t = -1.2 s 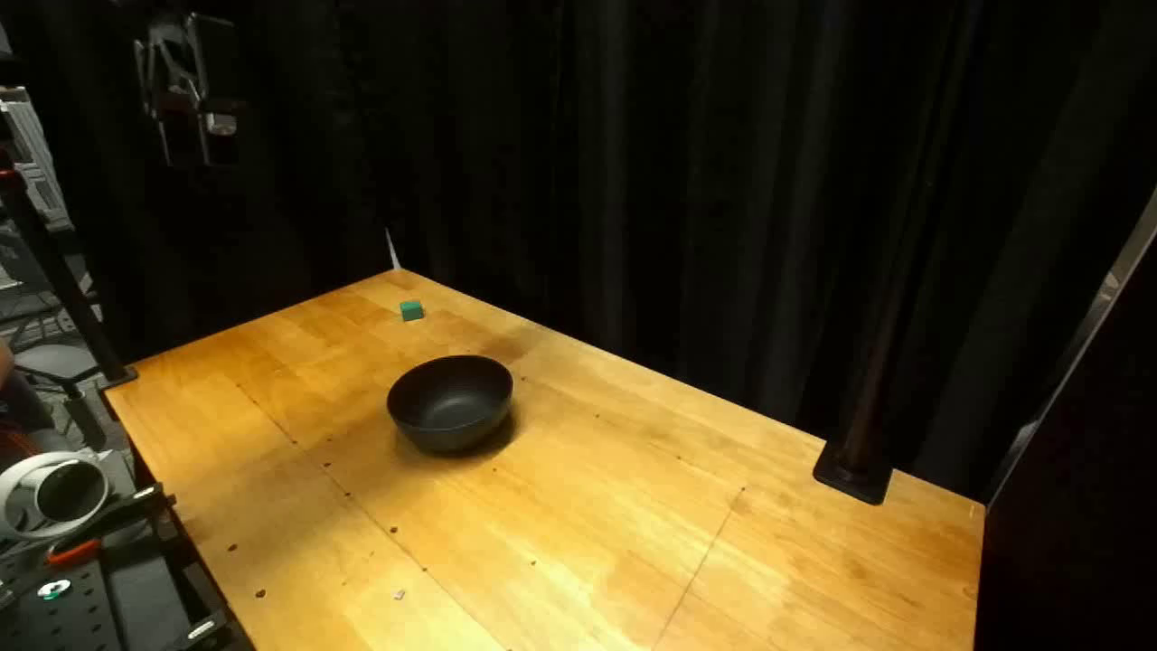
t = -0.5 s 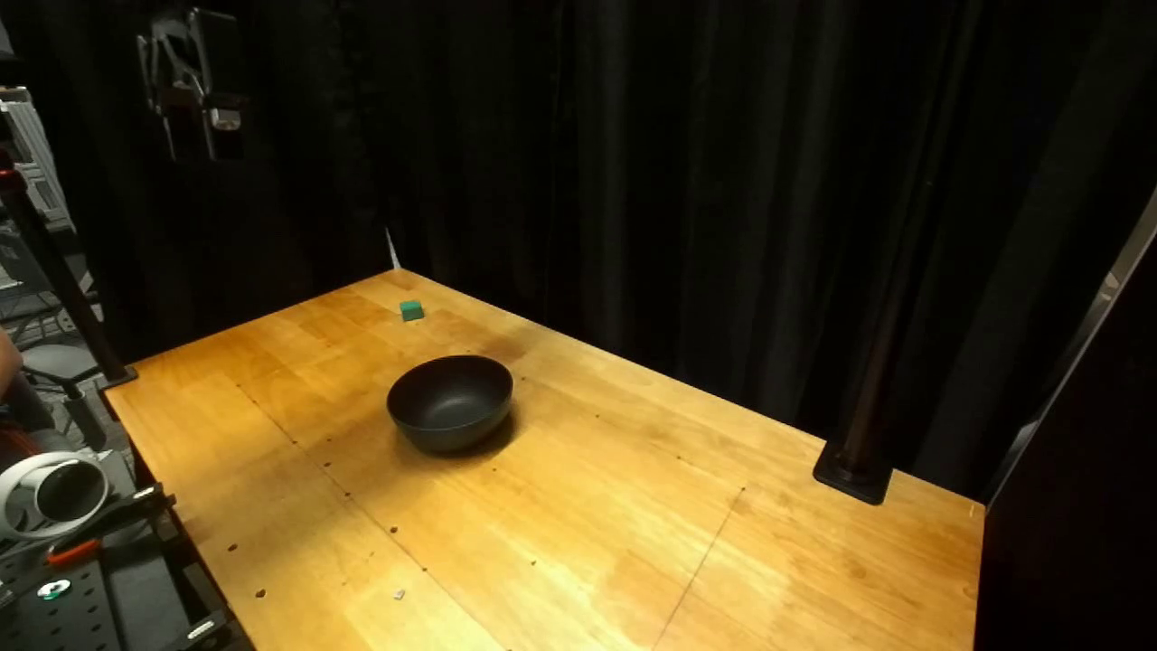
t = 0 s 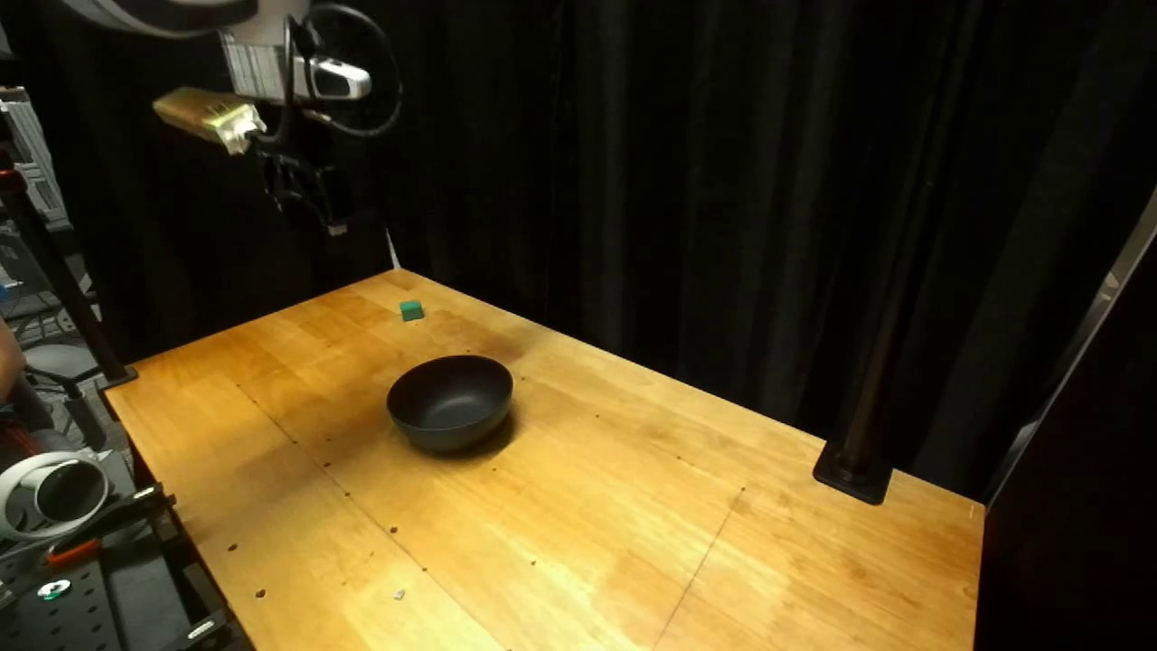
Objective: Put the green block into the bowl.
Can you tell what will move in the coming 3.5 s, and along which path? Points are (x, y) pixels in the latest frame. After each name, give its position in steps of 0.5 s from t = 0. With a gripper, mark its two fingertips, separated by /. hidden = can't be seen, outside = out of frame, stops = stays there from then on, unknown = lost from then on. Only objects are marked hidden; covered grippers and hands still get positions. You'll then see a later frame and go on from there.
green block: (412, 311) (412, 311) (412, 311) (412, 311) (412, 311) (416, 311) (437, 307) (456, 302)
gripper: (339, 251)/(300, 233) (368, 307)/(333, 289) (399, 321)/(368, 305) (412, 323)/(383, 307) (417, 321)/(390, 304) (420, 320)/(405, 310) (435, 318)/(423, 310) (466, 308)/(455, 303)

